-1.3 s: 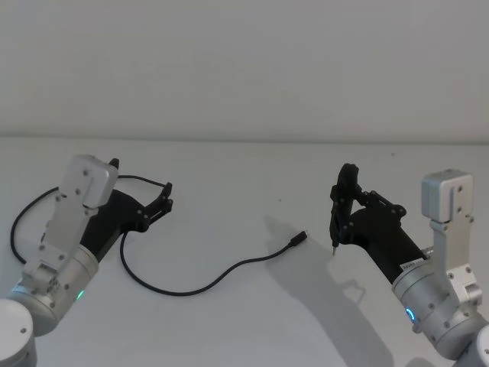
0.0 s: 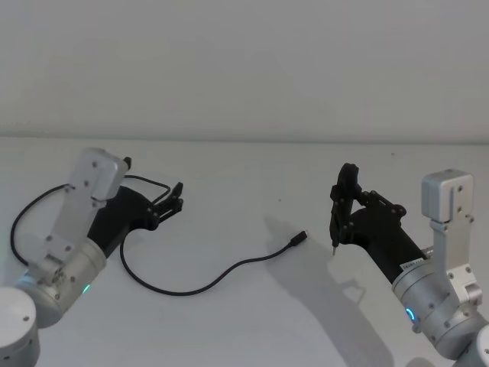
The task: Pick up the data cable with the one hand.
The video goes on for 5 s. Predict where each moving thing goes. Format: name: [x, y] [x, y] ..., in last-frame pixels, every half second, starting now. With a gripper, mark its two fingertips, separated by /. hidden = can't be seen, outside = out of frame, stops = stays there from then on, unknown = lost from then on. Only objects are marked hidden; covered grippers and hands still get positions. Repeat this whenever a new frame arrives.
robot's left gripper: [129, 157]/[178, 183] [168, 165]/[210, 196] [194, 188]/[227, 222] [198, 205]/[228, 239] [210, 217]/[238, 250] [217, 229]/[244, 263] [219, 234]/[245, 269] [220, 236]/[246, 270] [224, 241]/[243, 265] [229, 248]/[235, 256] [230, 251]/[231, 253]

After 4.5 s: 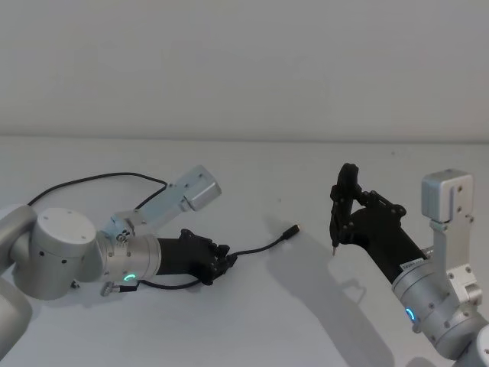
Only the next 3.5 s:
black data cable: [133, 232] [132, 231] [137, 223] [142, 216] [143, 212] [144, 211] [144, 211] [144, 207]
black test pen: [342, 205] [342, 205] [345, 178] [348, 151] [353, 132] [354, 125] stops
robot's left gripper: [229, 248]/[235, 256] [230, 251]/[231, 253] [235, 238]/[237, 240] [245, 215]/[246, 218] [248, 209]/[249, 212] stops
robot's right gripper: [335, 185]/[349, 181] [335, 185]/[349, 181] [337, 164]/[352, 160] [343, 130]/[358, 127] [348, 110]/[363, 106] [350, 102]/[365, 98] [349, 103]/[364, 100] [347, 106]/[361, 103]

